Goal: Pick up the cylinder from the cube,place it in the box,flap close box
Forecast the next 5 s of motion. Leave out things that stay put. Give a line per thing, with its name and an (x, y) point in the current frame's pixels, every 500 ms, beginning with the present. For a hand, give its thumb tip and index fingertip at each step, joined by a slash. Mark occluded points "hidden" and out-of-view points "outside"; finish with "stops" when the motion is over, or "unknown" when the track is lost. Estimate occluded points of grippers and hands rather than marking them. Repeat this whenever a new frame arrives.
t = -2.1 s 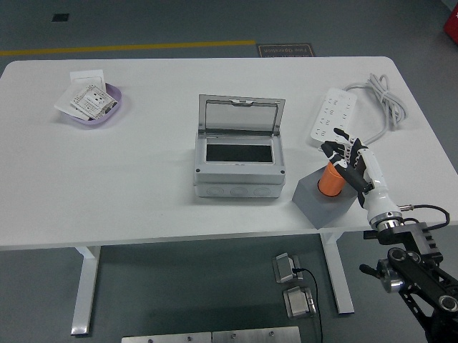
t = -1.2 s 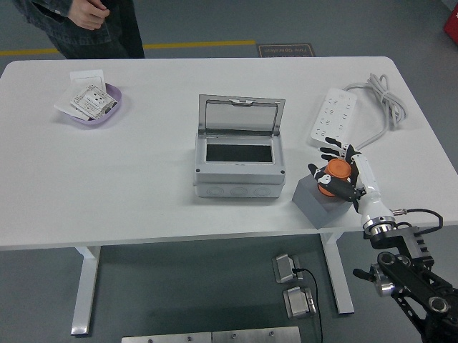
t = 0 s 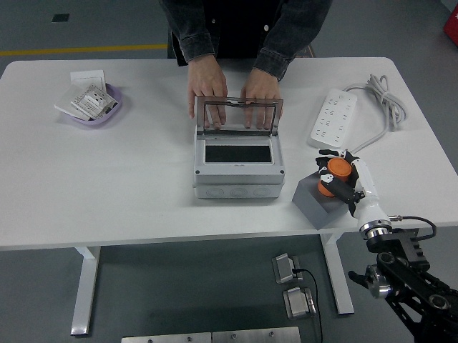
orange cylinder: (334, 178) (332, 177) (327, 167) (302, 151) (267, 134) (248, 137) (242, 142) (243, 141) (245, 152) (245, 157) (243, 160)
black and white robot hand: (321, 164)/(320, 152) (319, 165)/(316, 153) (311, 157)/(307, 144) (284, 146)/(279, 134) (248, 136)/(240, 125) (228, 144)/(219, 135) (223, 150)/(214, 142) (223, 148)/(216, 141) (206, 166)/(212, 136) (212, 152)/(221, 125) (214, 120)/(226, 92)

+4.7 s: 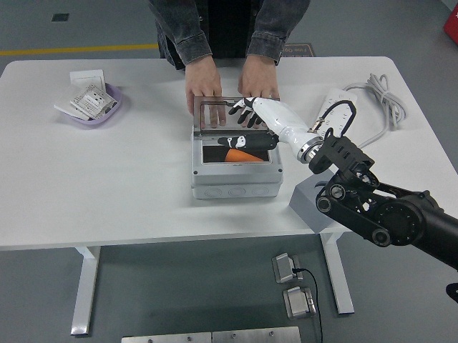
gray box with transparent flap: (237, 150) (237, 150) (237, 150) (237, 150) (237, 155) (237, 161) stops
black and white robot hand: (219, 141)/(230, 113) (211, 106)/(223, 79) (223, 96)/(238, 72) (225, 105)/(240, 82) (223, 122)/(236, 98) (224, 144)/(235, 119) (233, 139)/(244, 114) (278, 113)/(293, 90) (340, 93)/(347, 79) (396, 78)/(384, 73) (434, 67)/(405, 66)
human hand on the left: (220, 99)/(223, 124) (220, 99)/(223, 124) (220, 99)/(223, 124) (220, 99)/(223, 124) (220, 99)/(223, 124) (220, 99)/(223, 124) (221, 97)/(224, 123) (148, 65)/(153, 72) outside outside outside

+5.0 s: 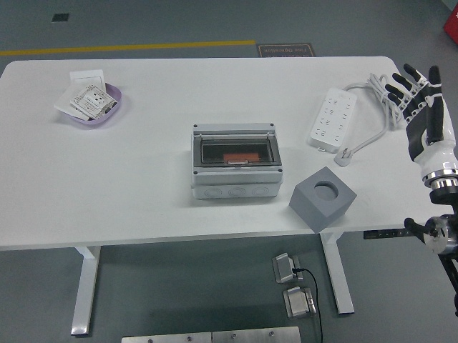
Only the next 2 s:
black and white robot hand: (434, 67)/(405, 66) (450, 59)/(424, 54) (403, 76)/(389, 76) (363, 99)/(384, 80) (362, 101)/(388, 76)

